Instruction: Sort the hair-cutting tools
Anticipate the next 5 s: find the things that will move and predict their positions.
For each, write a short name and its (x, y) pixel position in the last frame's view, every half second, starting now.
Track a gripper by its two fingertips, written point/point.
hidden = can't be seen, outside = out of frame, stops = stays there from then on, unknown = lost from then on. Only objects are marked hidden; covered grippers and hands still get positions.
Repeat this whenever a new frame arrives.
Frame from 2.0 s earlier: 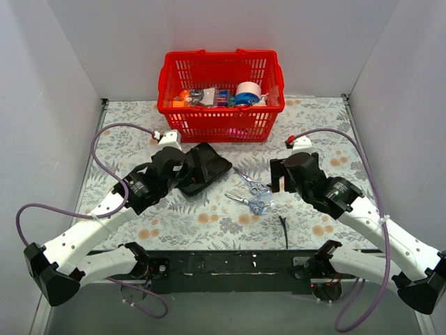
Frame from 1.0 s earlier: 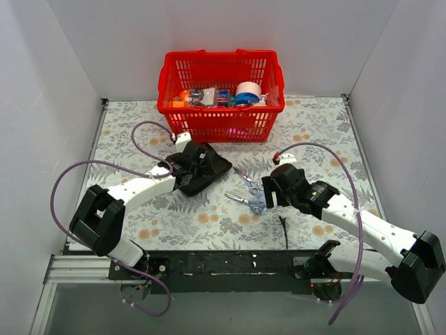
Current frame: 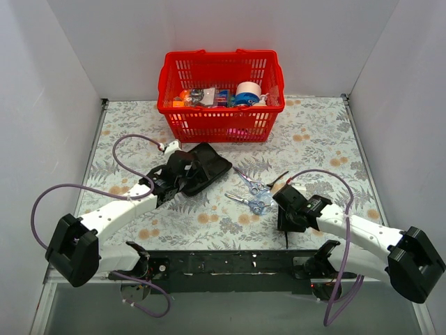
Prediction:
black hair clip: (284, 231) (282, 230) (259, 205) (241, 209) (228, 216) stops
robot's left gripper: (187, 181)/(206, 173) (188, 179)/(207, 171) (186, 180)/(206, 172) (180, 184)/(200, 176) (175, 186)/(195, 178) (174, 186)/(195, 178) (173, 183)/(195, 175) (173, 179)/(196, 172) stops
robot's right gripper: (280, 228)/(290, 229) (283, 225)/(283, 225) (263, 200)/(263, 200) (237, 209)/(237, 209) (229, 209)/(231, 210) (229, 204)/(237, 208) (228, 203)/(241, 193) (236, 217)/(239, 200) (231, 222)/(226, 205) (226, 221)/(220, 208) (232, 222)/(227, 209)

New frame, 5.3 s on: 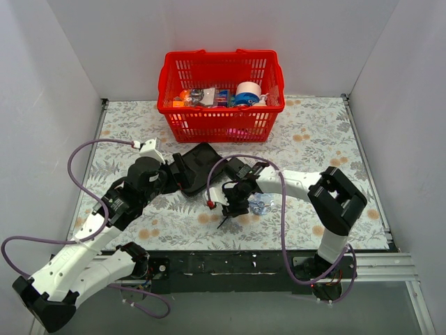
black zip case: (203, 169) (203, 169) (203, 169) (203, 169) (203, 169) (203, 171) (201, 170) (199, 168) (200, 168) (199, 169) (201, 178)
black hair clip: (226, 216) (225, 214) (227, 217) (230, 215) (236, 219) (239, 222) (239, 226) (238, 229) (238, 232) (238, 232) (241, 225)
robot's left gripper: (171, 177)/(195, 172) (172, 177)/(196, 172) (172, 177)/(197, 171) (182, 176)/(206, 166) (199, 168)/(221, 159) (203, 171)/(225, 162) (202, 182)/(224, 175) (203, 191)/(225, 187) (206, 194)/(216, 193) (206, 194)/(208, 194) (213, 202)/(215, 202)
robot's right gripper: (232, 217)/(228, 206) (230, 215)/(228, 209) (229, 213)/(229, 213) (236, 216)/(236, 216) (245, 220)/(245, 220) (247, 224)/(247, 224) (246, 228)/(246, 228) (246, 232)/(246, 232) (245, 235)/(245, 235) (245, 236)/(245, 236) (249, 228)/(249, 228)

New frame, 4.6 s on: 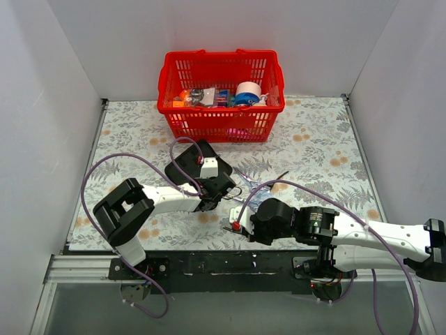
black zip case: (199, 169) (202, 180) (206, 181) (211, 187) (222, 194) (224, 192) (220, 189) stops
black hair clip: (238, 232) (241, 223) (233, 239) (242, 204) (251, 181) (256, 180) (255, 183) hidden hidden hidden hidden
silver thinning shears: (247, 202) hidden hidden (259, 211) (265, 214) (269, 216) stops
robot's left gripper: (206, 194)/(208, 194) (214, 204)/(216, 204) (217, 209)/(219, 209) (218, 210)/(220, 210) (232, 227)/(233, 228) (219, 213)/(220, 214) (211, 211)/(216, 217) (201, 176)/(218, 184) (196, 190)/(211, 190) (196, 200)/(207, 197) (195, 202)/(203, 198)
robot's right gripper: (246, 235)/(246, 235) (249, 227)/(249, 227) (241, 239)/(241, 239) (246, 211)/(246, 211) (261, 183)/(261, 183) (262, 187)/(262, 187) (262, 191)/(262, 191) (265, 183)/(265, 183) (259, 186)/(259, 186) (254, 193)/(254, 193) (257, 208)/(257, 208)

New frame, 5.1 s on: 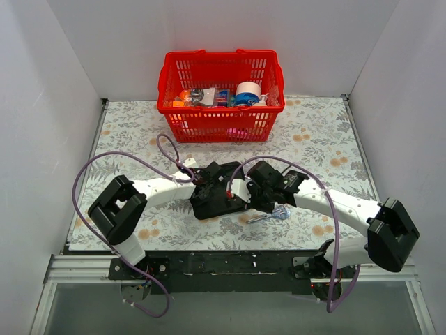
black hair clip: hidden hidden hidden (237, 203) (233, 204) (229, 205) (226, 205) hidden (226, 205) stops
robot's right gripper: (257, 208)/(257, 208) (256, 205)/(256, 205) (255, 202)/(255, 202) (251, 201)/(251, 201) (246, 203)/(246, 203) (237, 203)/(237, 203) (231, 204)/(231, 204) (235, 220)/(227, 202) (231, 206)/(224, 183) (262, 153)/(283, 137) (269, 157)/(289, 161)

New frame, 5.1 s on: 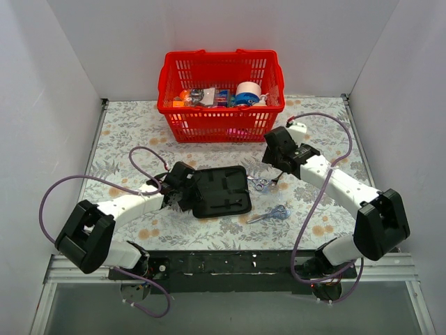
black zip case: (220, 192) (220, 192) (220, 192) (220, 192) (220, 192) (220, 192) (220, 192) (220, 192) (220, 192) (223, 197) (227, 206)
black hair clip: (226, 205) (226, 205) (226, 205) (226, 205) (226, 205) (226, 205) (226, 205) (226, 205) (226, 205) (232, 209) (241, 215)
robot's left gripper: (196, 206)/(205, 201) (197, 210)/(206, 206) (198, 211)/(207, 206) (198, 211)/(207, 206) (198, 211)/(207, 206) (202, 205)/(209, 199) (206, 163)/(215, 158) (211, 155)/(221, 152) (205, 162)/(214, 159) (194, 177)/(203, 174) (194, 197)/(201, 193)
robot's right gripper: (270, 158)/(288, 164) (272, 169)/(284, 177) (278, 175)/(287, 181) (277, 177)/(284, 181) (282, 178)/(282, 178) (283, 171)/(283, 171) (269, 184)/(269, 184) (253, 215)/(253, 215) (248, 219)/(248, 219) (253, 224)/(253, 224) (266, 226)/(266, 226)

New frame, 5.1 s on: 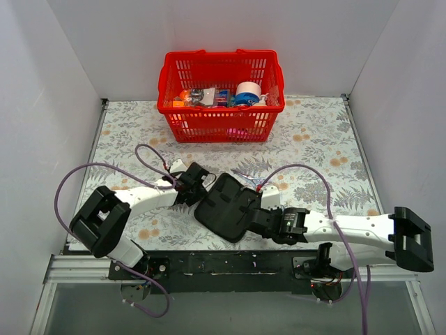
black zip case: (228, 207) (235, 211) (239, 212) (245, 212) stops
robot's left gripper: (195, 200)/(202, 195) (198, 214)/(205, 209) (202, 222)/(210, 218) (213, 225)/(221, 221) (206, 212)/(216, 207) (225, 208)/(234, 205) (230, 211)/(240, 208) (230, 210)/(239, 207) stops
robot's right gripper: (267, 225)/(267, 225) (259, 212)/(259, 212) (246, 224)/(246, 224) (260, 226)/(260, 226) (274, 222)/(274, 222) (276, 223)/(276, 223) (275, 227)/(275, 227) (273, 226)/(273, 226) (270, 222)/(270, 222) (267, 218)/(267, 218) (266, 214)/(266, 214)

